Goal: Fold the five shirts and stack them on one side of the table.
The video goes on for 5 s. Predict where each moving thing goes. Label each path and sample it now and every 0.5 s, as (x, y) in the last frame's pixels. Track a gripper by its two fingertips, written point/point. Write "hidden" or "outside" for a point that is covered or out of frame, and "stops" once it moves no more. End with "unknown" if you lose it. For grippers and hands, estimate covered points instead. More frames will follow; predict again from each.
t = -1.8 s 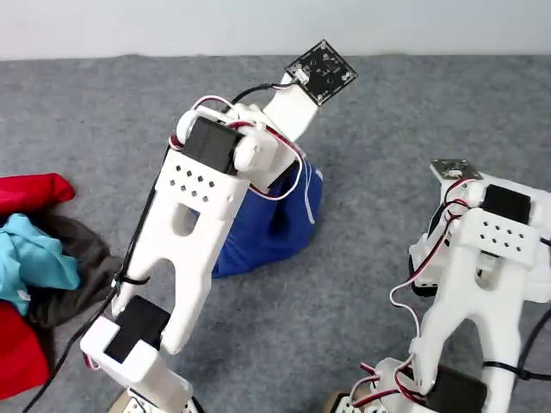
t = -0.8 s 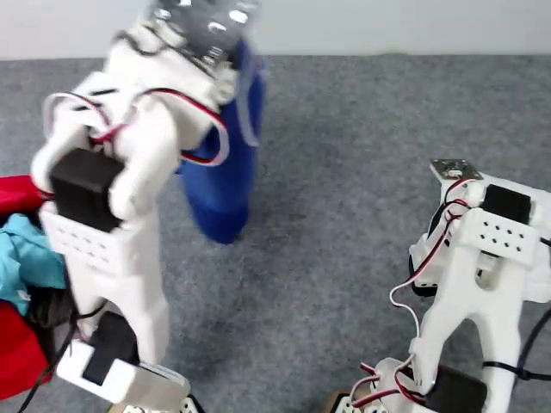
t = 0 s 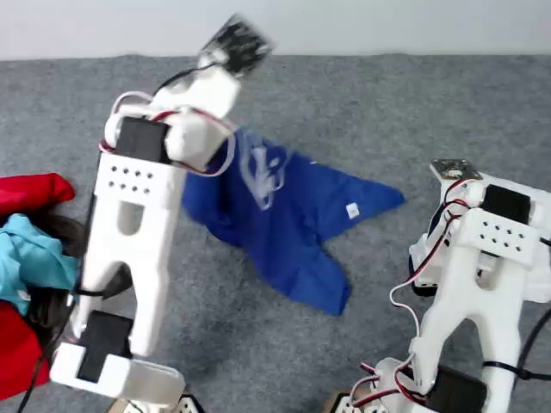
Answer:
blue printed T-shirt: (280, 215) (273, 219) (265, 224) (263, 224) (263, 222) (263, 220) (263, 219) (263, 219) (261, 218) (257, 215) (254, 212)
left gripper: (203, 165)/(211, 170) (228, 195)/(240, 205) (253, 225)/(268, 240) (275, 228)/(291, 245) (295, 213)/(311, 231) (315, 197)/(330, 216) (325, 249)/(338, 269) (323, 266)/(331, 277) (290, 255)/(295, 261) (236, 248)/(241, 254) (182, 241)/(187, 248)

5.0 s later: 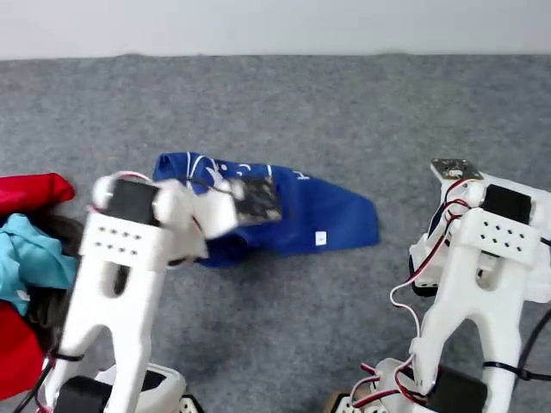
blue printed T-shirt: (254, 212) (254, 231) (254, 231) (254, 231) (254, 229) (254, 227) (248, 219) (238, 209) (223, 211) (208, 213) (208, 215)
left gripper: (182, 241)/(187, 248) (246, 294)/(251, 303) (246, 322)/(248, 346) (258, 334)/(263, 360) (258, 324)/(262, 340) (255, 314)/(258, 322) (195, 286)/(200, 292) (119, 251)/(127, 255) (103, 247)/(111, 250) (86, 244)/(95, 244) (86, 244)/(95, 244)
right gripper: (422, 277)/(430, 280) (422, 277)/(430, 280) (422, 277)/(430, 280) (422, 277)/(430, 280) (422, 277)/(430, 280) (422, 277)/(430, 280) (403, 272)/(413, 271) (368, 268)/(382, 262) (325, 284)/(341, 271) (281, 299)/(300, 281) (282, 292)/(291, 284)

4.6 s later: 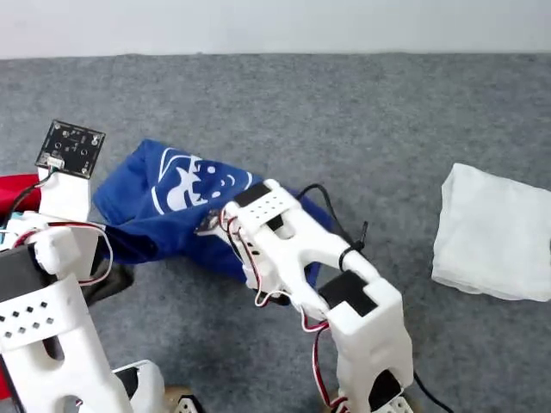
blue printed T-shirt: (208, 213) (208, 215) (200, 200) (212, 192) (223, 184) (233, 194) (241, 215) (250, 210) (254, 211) (253, 241) (254, 255)
left gripper: (86, 244)/(95, 244) (86, 244)/(95, 244) (52, 196)/(60, 196) (30, 147)/(37, 150) (9, 97)/(14, 104) (35, 76)/(41, 84) (94, 74)/(101, 81) (127, 52)/(136, 59) (145, 77)/(154, 84) (160, 154)/(167, 160) (156, 228)/(163, 235)
right gripper: (279, 303)/(298, 284) (282, 289)/(289, 284) (325, 231)/(333, 226) (394, 181)/(403, 176) (463, 132)/(473, 125) (463, 123)/(472, 116) (416, 141)/(424, 135) (378, 126)/(386, 120) (364, 122)/(372, 117) (363, 166)/(370, 160) (376, 210)/(383, 204)

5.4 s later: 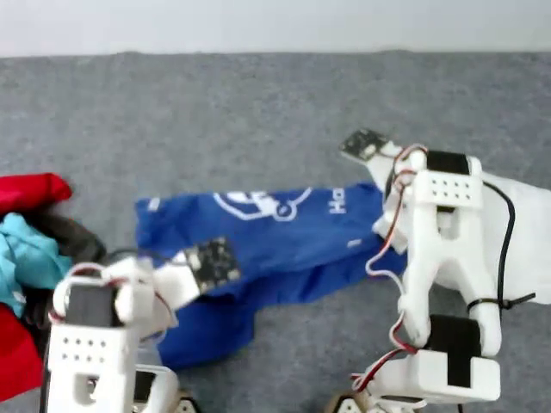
left gripper: (158, 284)/(164, 292) (155, 305)/(167, 323) (126, 236)/(145, 269) (129, 232)/(152, 243) (165, 200)/(187, 210) (155, 219)/(176, 226) (158, 220)/(179, 228) (162, 221)/(182, 230) (161, 213)/(181, 222) (152, 198)/(173, 207) (145, 196)/(165, 205)
right gripper: (389, 239)/(396, 233) (389, 255)/(403, 241) (386, 235)/(405, 222) (366, 196)/(386, 188) (363, 190)/(384, 185) (365, 201)/(386, 196) (366, 197)/(386, 192) (368, 192)/(387, 188) (385, 189)/(403, 187) (399, 189)/(415, 188) (355, 214)/(368, 206)

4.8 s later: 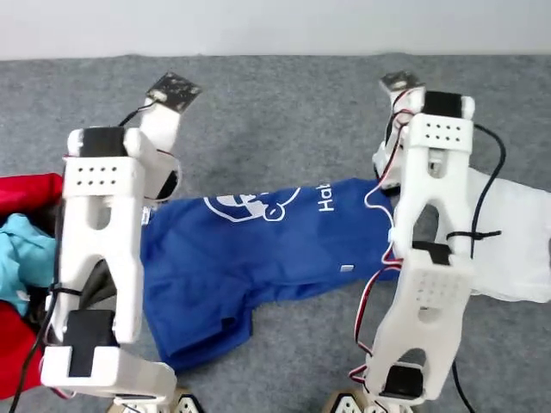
blue printed T-shirt: (255, 260) (255, 260) (255, 260) (255, 260) (255, 260) (256, 257) (263, 246) (267, 240) stops
right gripper: (384, 189)/(399, 184) (312, 251)/(322, 239) (239, 313)/(244, 295) (204, 348)/(206, 326) (195, 356)/(195, 336) (189, 324)/(190, 316) (187, 273)/(190, 266) (209, 227)/(217, 217) (193, 244)/(201, 231) (207, 269)/(214, 260) (208, 239)/(216, 230)

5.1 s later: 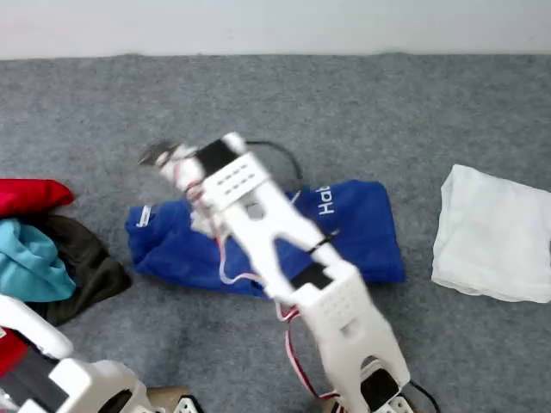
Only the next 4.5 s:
blue printed T-shirt: (267, 242) (267, 242) (267, 242) (267, 242) (271, 243) (275, 244) (263, 245) (252, 246) (243, 244) (239, 242)
left gripper: outside outside outside (7, 265)/(21, 256) (20, 256)/(34, 250) (26, 251)/(42, 246) (28, 250)/(43, 245) stops
right gripper: (208, 233)/(217, 224) (315, 194)/(330, 186) (342, 214)/(359, 208) (352, 234)/(365, 230) (366, 232)/(375, 230) (372, 226)/(380, 224) (322, 227)/(330, 224) (271, 230)/(278, 224) (220, 232)/(226, 224) (191, 231)/(201, 218)

